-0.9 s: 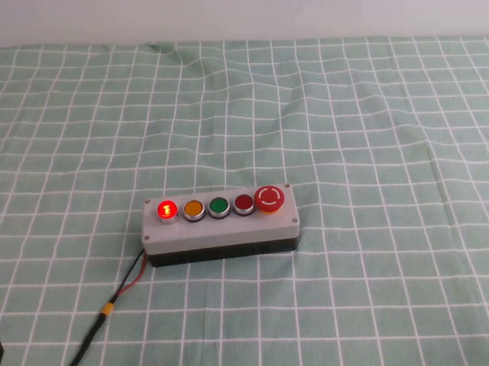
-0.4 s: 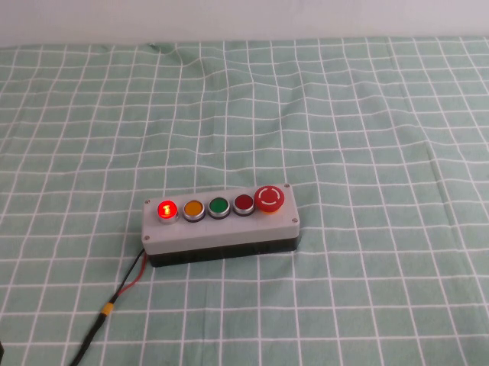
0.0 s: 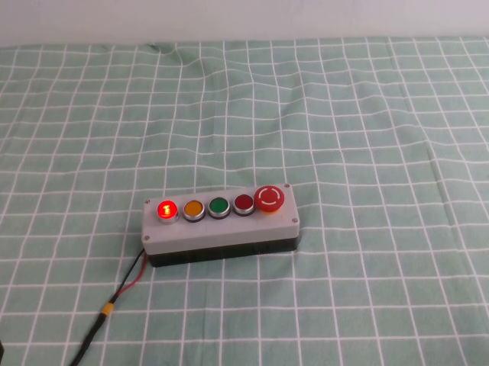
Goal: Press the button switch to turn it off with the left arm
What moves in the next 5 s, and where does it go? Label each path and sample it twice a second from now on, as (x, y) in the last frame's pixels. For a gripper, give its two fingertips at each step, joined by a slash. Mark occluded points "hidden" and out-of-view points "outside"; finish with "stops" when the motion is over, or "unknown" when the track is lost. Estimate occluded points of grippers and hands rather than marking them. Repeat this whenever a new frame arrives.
robot's left gripper: outside outside outside outside outside outside outside (63, 145)/(63, 145) (152, 199)/(152, 199) (162, 192)/(162, 192) (166, 198)/(166, 198)

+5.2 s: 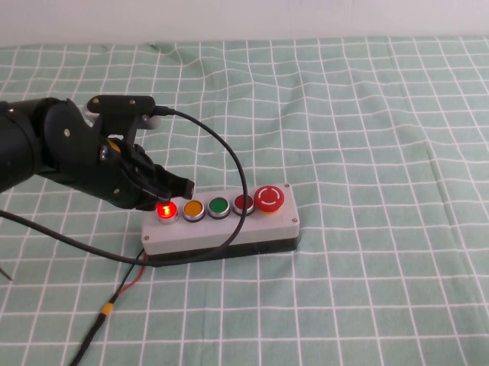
robot's left gripper: (166, 198)/(166, 198) (166, 201)/(166, 201) (163, 181)/(163, 181) (99, 93)/(99, 93) outside outside outside outside outside outside outside

